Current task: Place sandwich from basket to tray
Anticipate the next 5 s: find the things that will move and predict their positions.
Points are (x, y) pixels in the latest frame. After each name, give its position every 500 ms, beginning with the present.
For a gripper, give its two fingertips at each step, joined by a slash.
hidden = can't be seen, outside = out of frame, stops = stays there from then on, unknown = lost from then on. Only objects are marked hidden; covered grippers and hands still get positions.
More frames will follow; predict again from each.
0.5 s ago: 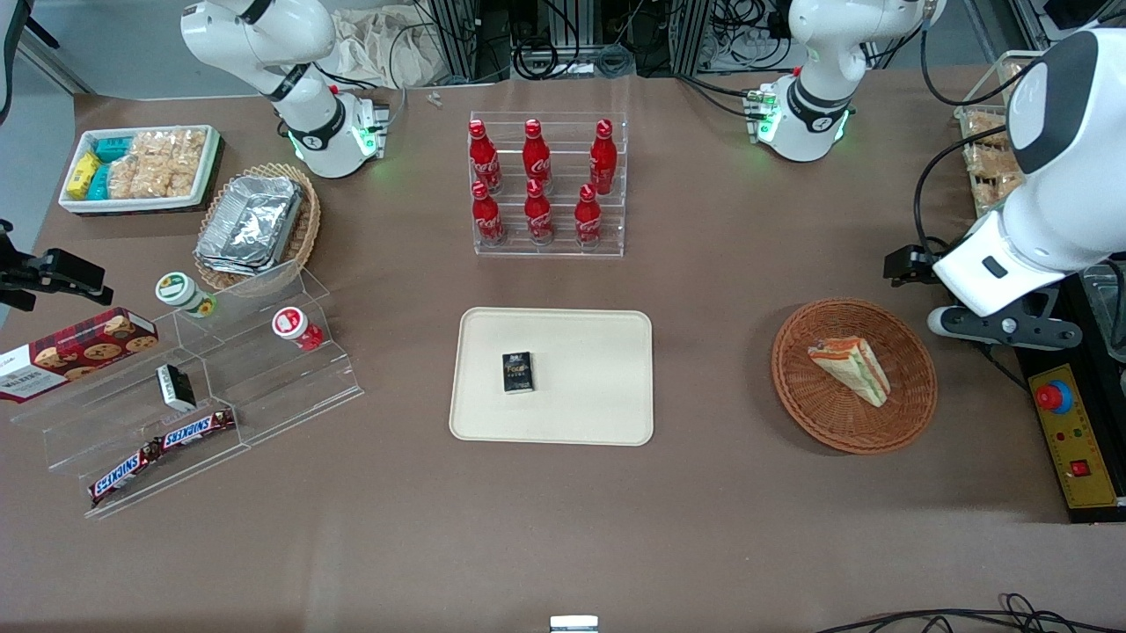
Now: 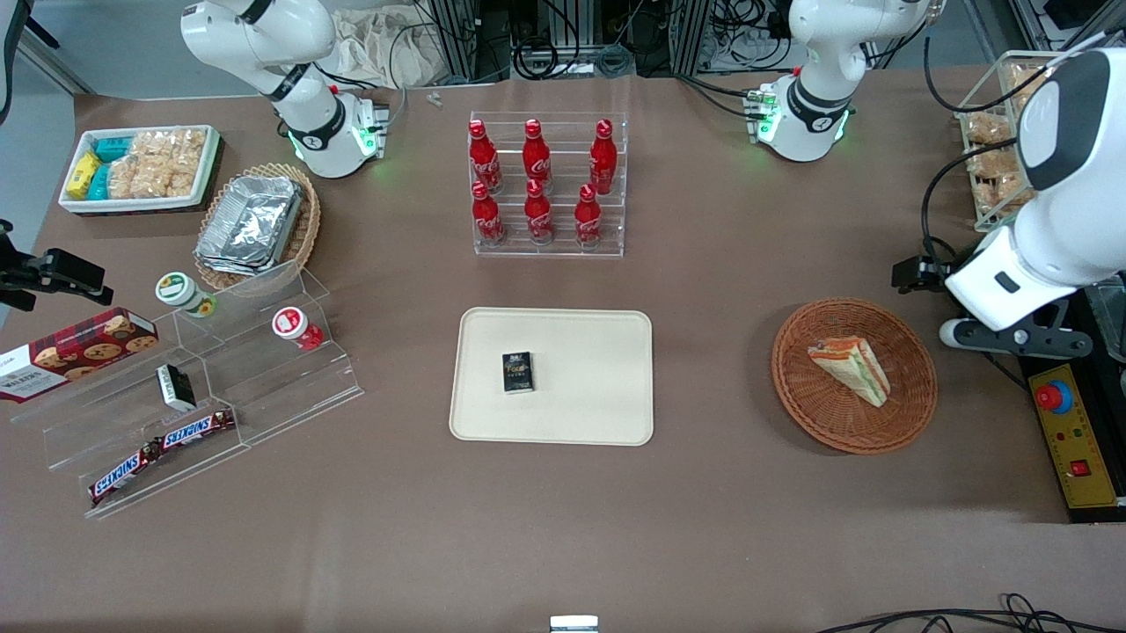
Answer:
triangular sandwich: (853, 368) (853, 368) (853, 368) (853, 368) (853, 368) (858, 362) (862, 357) hidden hidden hidden (621, 376)
gripper: (901, 297)/(972, 302) (890, 361)/(942, 334) (867, 381)/(898, 344) (853, 387)/(880, 349) (854, 388)/(879, 350) (856, 377)/(866, 363) (856, 354)/(862, 347) (741, 300)/(749, 296) (644, 315)/(652, 313) (617, 346)/(625, 344) (619, 371)/(627, 370)

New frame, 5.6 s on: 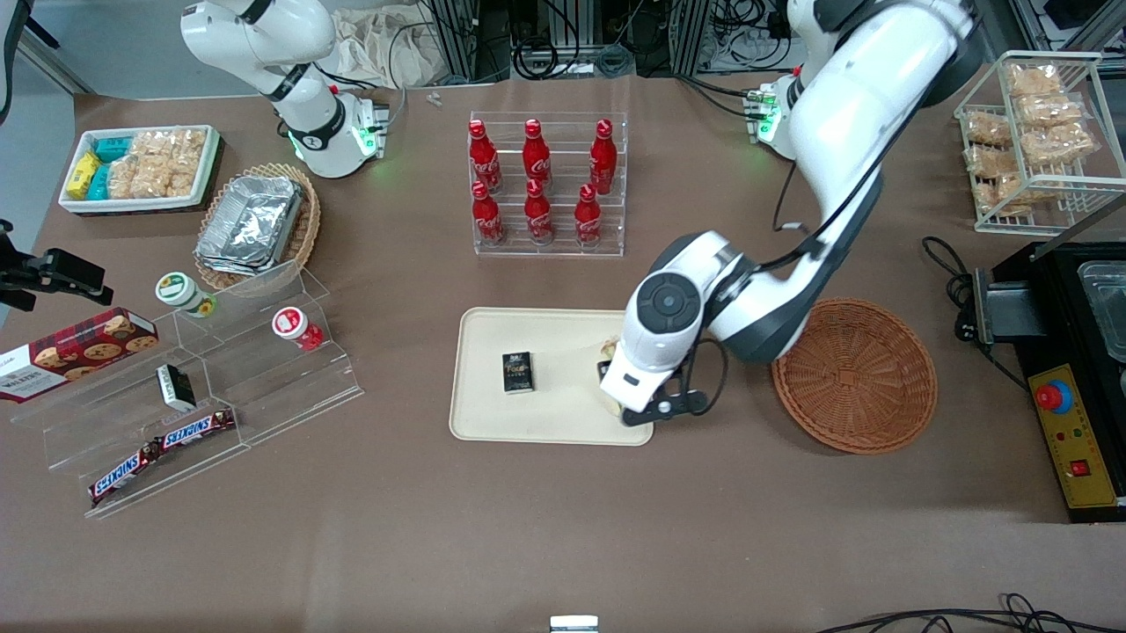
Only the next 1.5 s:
gripper: (618, 388)/(660, 378) (726, 348)/(784, 334) (806, 313)/(870, 305) (882, 286)/(948, 285)

